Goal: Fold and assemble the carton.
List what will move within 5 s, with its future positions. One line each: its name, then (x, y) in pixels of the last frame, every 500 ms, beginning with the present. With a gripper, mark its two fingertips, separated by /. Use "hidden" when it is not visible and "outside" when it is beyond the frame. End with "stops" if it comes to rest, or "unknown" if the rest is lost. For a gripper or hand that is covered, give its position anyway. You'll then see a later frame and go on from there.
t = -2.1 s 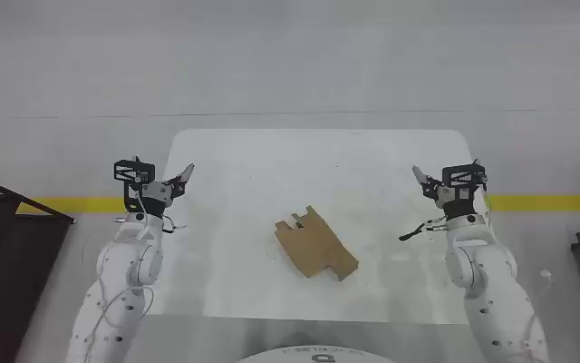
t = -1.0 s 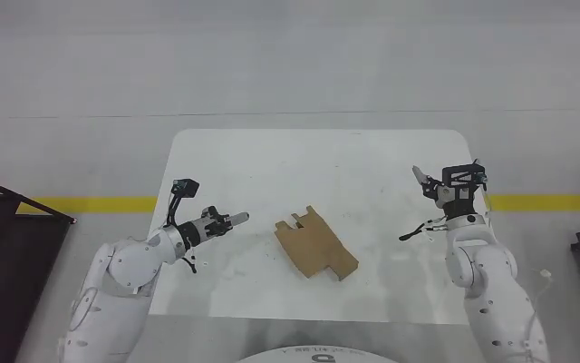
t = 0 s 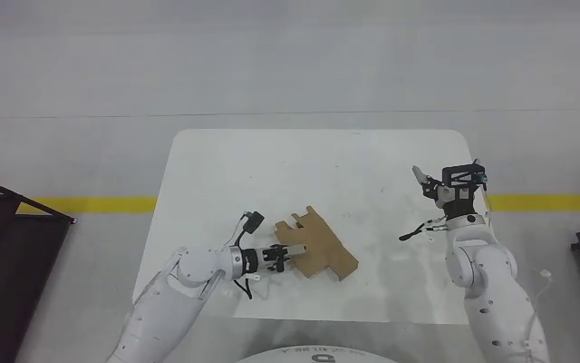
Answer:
brown cardboard carton: (316, 245) (319, 243) (319, 242) (320, 242) (324, 242) (328, 241) (335, 223) (345, 193) (352, 177) (344, 202) (333, 238)
left gripper: (305, 249)/(288, 256) (303, 249)/(298, 253) (304, 246)/(301, 249) (306, 245)/(303, 249) (307, 244)/(304, 248) (308, 244)/(305, 247) (294, 233)/(286, 237) (269, 217)/(254, 220) (253, 205)/(234, 208) stops
right gripper: (413, 166)/(477, 160) (413, 166)/(477, 160) (400, 174)/(458, 161) (387, 205)/(421, 189) (385, 223)/(396, 219) (362, 247)/(369, 245) (358, 242)/(364, 240) (369, 218)/(374, 214) (375, 204)/(379, 199) (368, 219)/(370, 213) (359, 242)/(357, 236)

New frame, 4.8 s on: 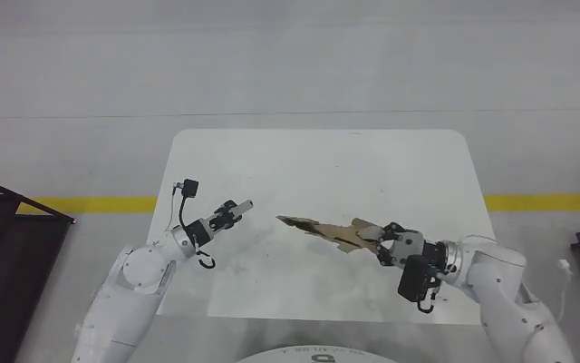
brown cardboard carton: (333, 233) (333, 244) (333, 201) (321, 205) (309, 209) (297, 213) (295, 214) (296, 210) (296, 206) stops
left gripper: (252, 202)/(234, 206) (252, 202)/(234, 206) (265, 206)/(230, 189) (280, 216)/(245, 189) (296, 225)/(260, 189) (312, 235)/(275, 190) (314, 234)/(276, 189) (304, 222)/(270, 184) (292, 209)/(268, 190) (289, 204)/(271, 198) (288, 201)/(274, 198)
right gripper: (360, 239)/(358, 232) (358, 246)/(355, 241) (358, 226)/(362, 221) (346, 227)/(349, 221) (334, 227)/(337, 221) (322, 228)/(325, 221) stops

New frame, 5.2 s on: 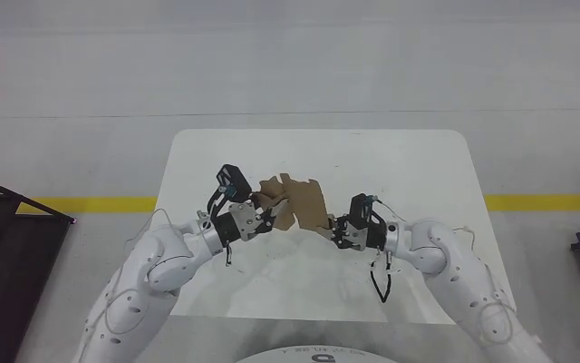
brown cardboard carton: (294, 204) (294, 206) (294, 208) (293, 207) (291, 204) (291, 205) (292, 203) (293, 202) (301, 196) (309, 207) (306, 232)
left gripper: (287, 200)/(275, 197) (287, 200)/(275, 197) (287, 200)/(275, 197) (285, 199)/(275, 196) (285, 197)/(274, 195) (286, 198)/(275, 196) (287, 199)/(275, 198) (287, 201)/(275, 199) (275, 206)/(245, 183) (266, 217)/(228, 176) (273, 230)/(240, 185)
right gripper: (317, 228)/(321, 223) (318, 230)/(323, 223) (319, 232)/(326, 223) (321, 234)/(327, 223) (319, 235)/(325, 223) (312, 228)/(318, 221) (309, 221)/(313, 217) (308, 219)/(312, 216) (319, 215)/(323, 212) (328, 214)/(331, 210) (325, 218)/(328, 214)

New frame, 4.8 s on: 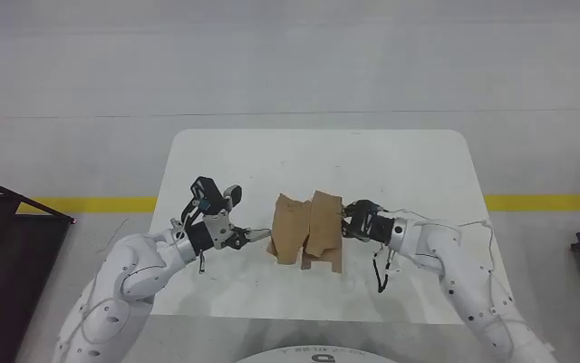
brown cardboard carton: (308, 231) (304, 234) (304, 231) (312, 209) (313, 231) (318, 222) (324, 209) (323, 200) (311, 207) (299, 213) (291, 212)
left gripper: (272, 231)/(238, 186) (275, 227)/(242, 183) (260, 209)/(221, 173) (250, 202)/(209, 171) (250, 205)/(208, 174) (250, 205)/(208, 174) (250, 205)/(208, 174) (254, 209)/(214, 176) (264, 217)/(227, 181) (274, 226)/(241, 186) (286, 240)/(258, 196)
right gripper: (327, 218)/(331, 213) (321, 219)/(324, 216) (319, 220)/(323, 218) (324, 213)/(328, 213) (326, 237)/(330, 238) (323, 236)/(328, 238) (321, 236)/(325, 236) (318, 237)/(321, 235) (312, 243)/(315, 240) (306, 248)/(308, 244) (299, 248)/(302, 243)

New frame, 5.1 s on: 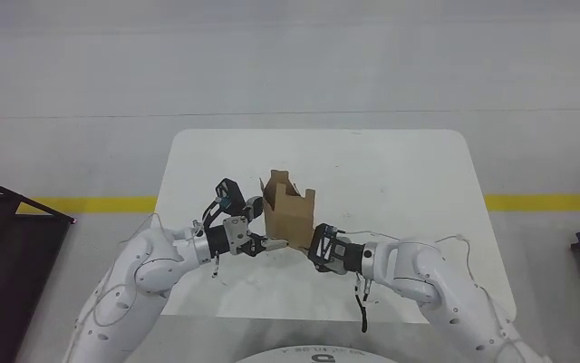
brown cardboard carton: (289, 211) (291, 210) (281, 201) (281, 200) (281, 200) (284, 196) (283, 193) (285, 196) (278, 203) stops
left gripper: (288, 243)/(262, 198) (282, 222)/(275, 217) (274, 210)/(270, 207) (274, 208)/(270, 205) (275, 210)/(271, 207) (255, 210)/(216, 167) (258, 224)/(216, 172) (265, 222)/(231, 172) (266, 214)/(249, 178) (269, 224)/(241, 173) (272, 225)/(254, 187)
right gripper: (298, 248)/(301, 242) (298, 243)/(302, 235) (296, 250)/(306, 223) (298, 241)/(305, 219) (288, 229)/(292, 224) (294, 228)/(296, 223) (295, 227)/(298, 222) (299, 225)/(304, 218) (297, 231)/(306, 221) stops

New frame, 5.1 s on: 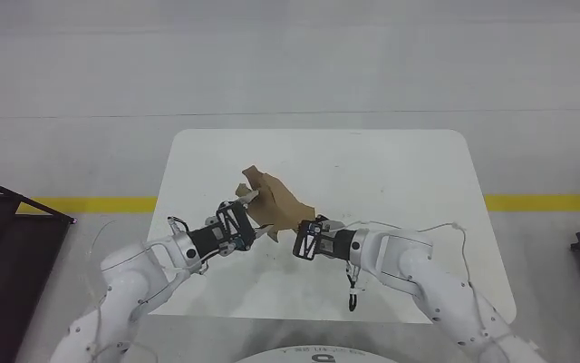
brown cardboard carton: (275, 204) (281, 202) (282, 200) (281, 203) (282, 204) (283, 205) (285, 212) stops
left gripper: (273, 225)/(258, 191) (270, 215)/(269, 207) (279, 225)/(272, 204) (283, 228)/(278, 210) (283, 224)/(281, 212) (255, 209)/(233, 183) (223, 194)/(178, 155) (245, 205)/(206, 165) (253, 210)/(218, 168) (259, 213)/(227, 168) (262, 214)/(232, 169)
right gripper: (294, 231)/(306, 220) (292, 231)/(310, 211) (298, 221)/(303, 214) (299, 221)/(304, 214) (301, 220)/(305, 214) (304, 224)/(308, 219) (304, 233)/(308, 227) (303, 235)/(307, 230) (300, 234)/(304, 229) (297, 233)/(300, 227) (295, 231)/(298, 226)

